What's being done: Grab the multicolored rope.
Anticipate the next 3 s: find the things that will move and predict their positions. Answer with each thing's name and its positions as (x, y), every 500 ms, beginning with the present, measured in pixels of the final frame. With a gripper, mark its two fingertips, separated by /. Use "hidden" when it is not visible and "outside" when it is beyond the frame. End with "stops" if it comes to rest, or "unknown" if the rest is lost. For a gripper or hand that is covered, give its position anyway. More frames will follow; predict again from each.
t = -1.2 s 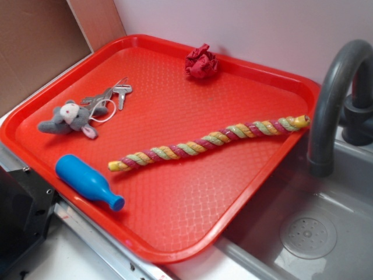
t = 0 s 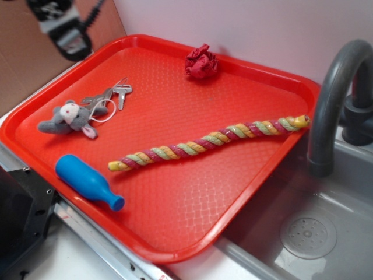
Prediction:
multicolored twisted rope: (208, 142) (208, 142) (208, 142) (208, 142) (207, 140) (193, 118) (155, 64)
robot's right gripper: (84, 22)/(96, 56) (163, 77)/(173, 113) (187, 124)/(194, 160) (186, 141)/(192, 176) (192, 151)/(195, 174) (173, 120)/(179, 133) (94, 37)/(106, 40)

